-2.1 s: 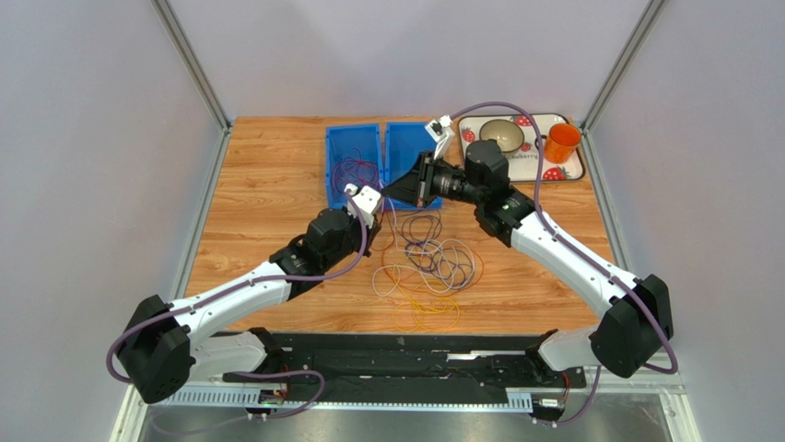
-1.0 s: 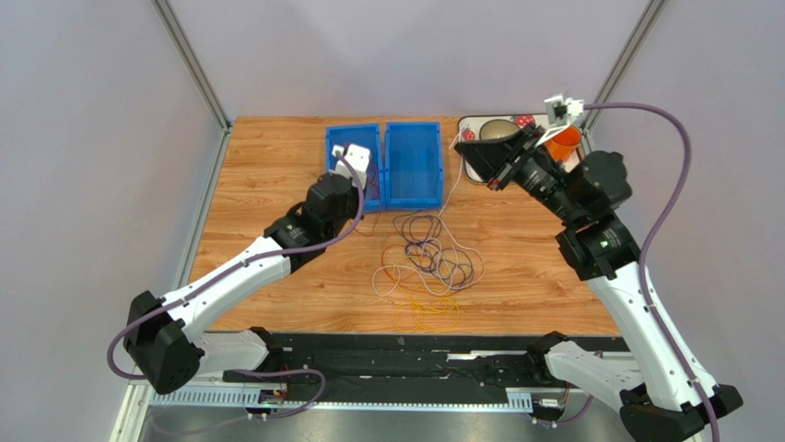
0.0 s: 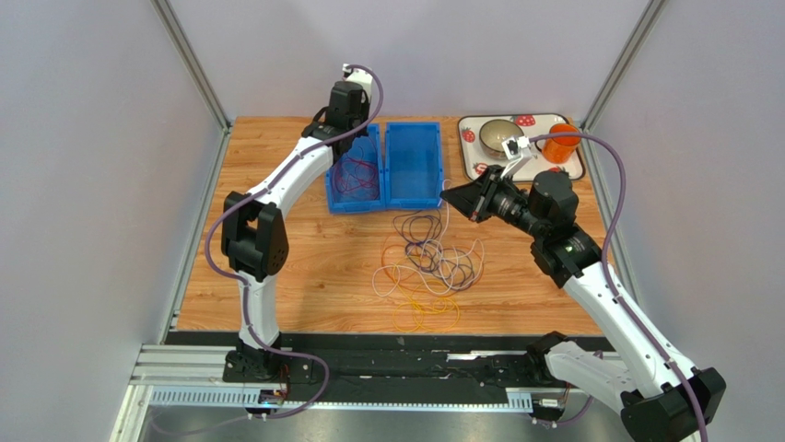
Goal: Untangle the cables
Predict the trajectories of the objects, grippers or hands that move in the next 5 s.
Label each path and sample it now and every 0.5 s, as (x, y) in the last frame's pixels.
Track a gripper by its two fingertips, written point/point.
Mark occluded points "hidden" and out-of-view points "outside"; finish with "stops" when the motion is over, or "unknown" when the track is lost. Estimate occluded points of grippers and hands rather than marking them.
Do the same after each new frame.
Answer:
long white cable: (444, 252) (443, 253) (443, 254) (442, 258) (439, 264) (439, 264) (439, 262) (439, 261) (439, 259) (434, 242) (427, 202)
robot's left gripper: (358, 119)/(358, 119) (363, 145)/(363, 145) (354, 147)/(369, 147) (348, 136)/(367, 137) (370, 207)/(387, 212) (323, 244)/(342, 251) (305, 250)/(323, 256) stops
robot's right gripper: (442, 193)/(442, 193) (436, 194)/(436, 194) (434, 197)/(434, 197) (440, 204)/(440, 204) (424, 241)/(452, 248) (431, 244)/(461, 247) (437, 255)/(459, 256) (446, 262)/(460, 261) (454, 258)/(454, 258) (452, 200)/(453, 200) (456, 83)/(456, 83)

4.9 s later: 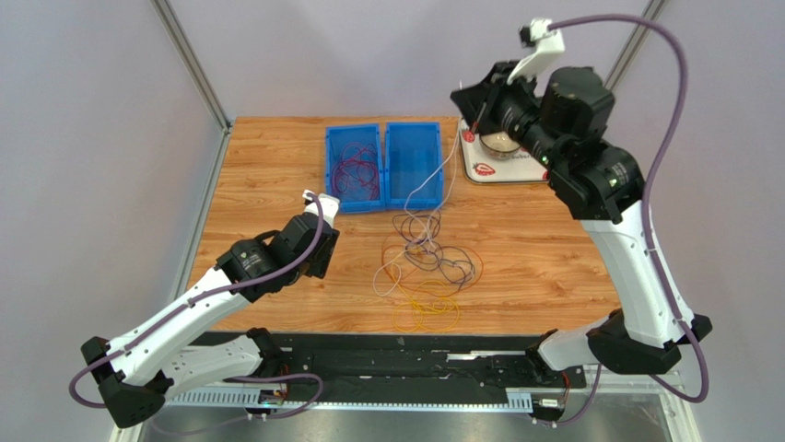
long white cable: (427, 211) (427, 157) (423, 108) (412, 114) (415, 130) (409, 138) (414, 153) (412, 164) (411, 172) stops
robot's right gripper: (456, 94)/(456, 94) (453, 13)/(453, 13) outside (409, 5)/(410, 5) (415, 34)/(416, 34) (416, 45)/(416, 45) (421, 79)/(421, 78) (415, 108)/(415, 108) (405, 132)/(405, 132) (409, 148)/(410, 148) (404, 158)/(423, 156)

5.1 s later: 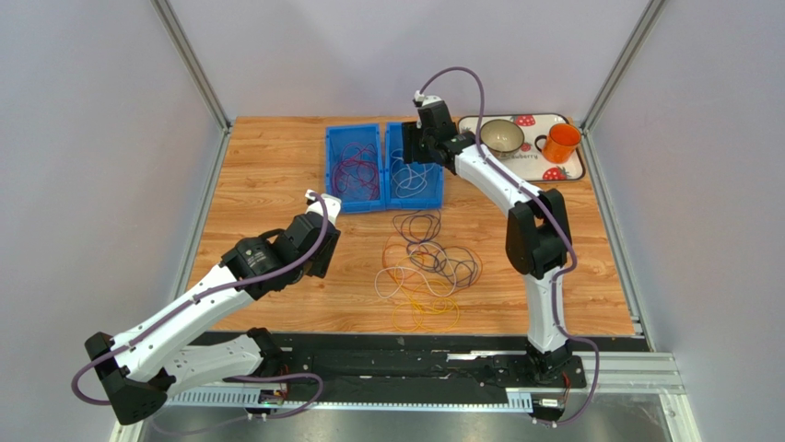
looped white cable: (415, 278) (415, 278) (415, 278) (415, 278) (415, 278) (415, 278) (412, 278) (400, 235) (388, 207) (392, 178) (402, 148)
robot's left gripper: (306, 251)/(324, 257) (307, 251)/(324, 258) (329, 251)/(344, 258) (327, 238)/(342, 244) (324, 245)/(340, 251) (304, 249)/(321, 254) stops
robot's right gripper: (406, 155)/(426, 153) (426, 181)/(447, 179) (435, 253)/(452, 252) (419, 286)/(432, 281) (416, 285)/(426, 280) (419, 278)/(428, 274) (421, 276)/(422, 276) (413, 225)/(414, 225) (422, 195)/(423, 195) (416, 174)/(416, 174) (422, 133)/(423, 133)

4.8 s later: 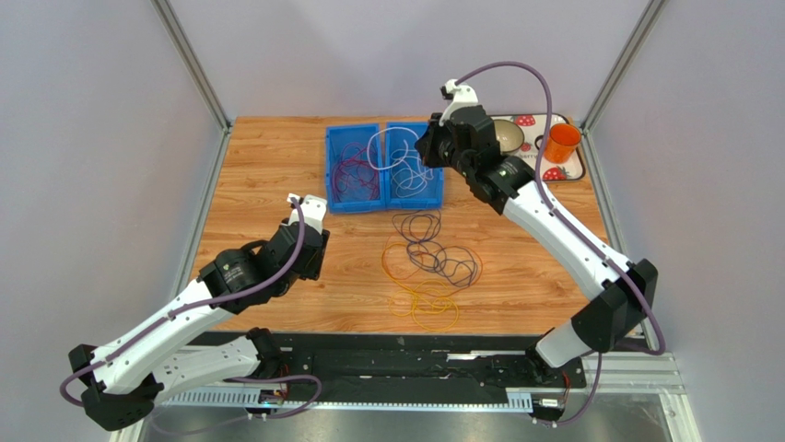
looped white cable: (399, 152) (408, 142) (411, 144) (412, 152) (411, 157) (412, 169) (413, 175) stops
robot's left gripper: (302, 250)/(319, 255) (303, 250)/(319, 255) (304, 250)/(320, 255) (304, 250)/(320, 255) (304, 250)/(321, 256) (305, 250)/(321, 256) (305, 250)/(321, 256) (306, 251)/(322, 257) (334, 250)/(364, 260) (376, 242)/(402, 254) (380, 237)/(402, 245)
robot's right gripper: (419, 144)/(419, 144) (422, 131)/(423, 132) (429, 128)/(429, 128) (431, 133)/(431, 133) (427, 136)/(428, 136) (421, 150)/(421, 150) (404, 149)/(426, 149) (423, 169)/(444, 169) (441, 223)/(462, 224) (448, 242)/(468, 243) (448, 247)/(468, 248)

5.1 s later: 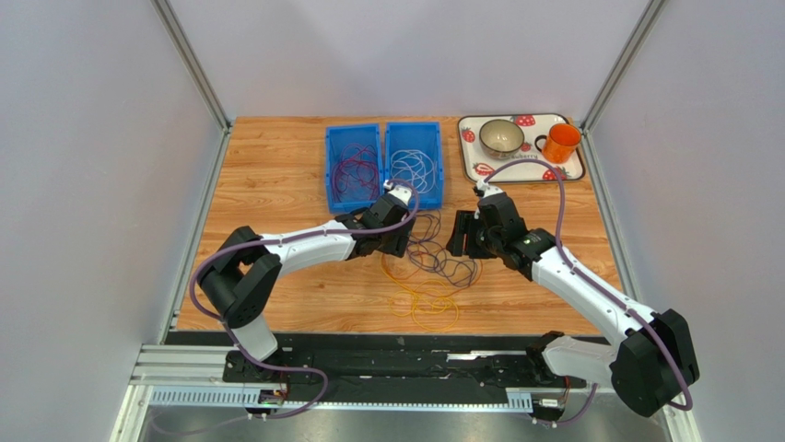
orange cable: (429, 266) (429, 266) (421, 255) (409, 201) (401, 157) (402, 151) (393, 144) (378, 114) (363, 96) (353, 105) (351, 125)
robot's left gripper: (381, 238)/(402, 245) (393, 239)/(393, 239) (396, 205)/(396, 205) (395, 153)/(395, 153) (342, 67)/(342, 67) (377, 98)/(377, 98) (377, 74)/(377, 74) (347, 48)/(347, 48) (328, 19)/(328, 19) (318, 16)/(318, 16) (331, 46)/(331, 46)

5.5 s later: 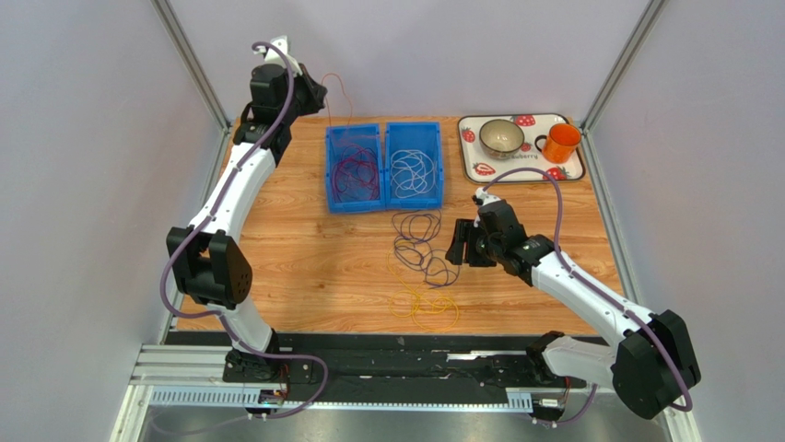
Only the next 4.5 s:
orange cable: (350, 144) (351, 152) (354, 161) (355, 166) (356, 170) stops
robot's left gripper: (323, 88)/(323, 88) (324, 102)/(324, 102) (343, 129)/(343, 129) (356, 139)/(356, 139) (362, 148)/(362, 148) (357, 157)/(357, 157) (360, 156)/(370, 152) (339, 136)/(362, 132) (342, 197)/(368, 201) (362, 261)/(384, 270)
robot's right gripper: (446, 257)/(466, 257) (445, 256)/(464, 257) (444, 258)/(464, 258) (444, 259)/(464, 259) (444, 259)/(464, 260) (445, 259)/(464, 260) (447, 259)/(467, 260) (448, 254)/(469, 255) (439, 271)/(460, 269) (445, 301)/(466, 298)

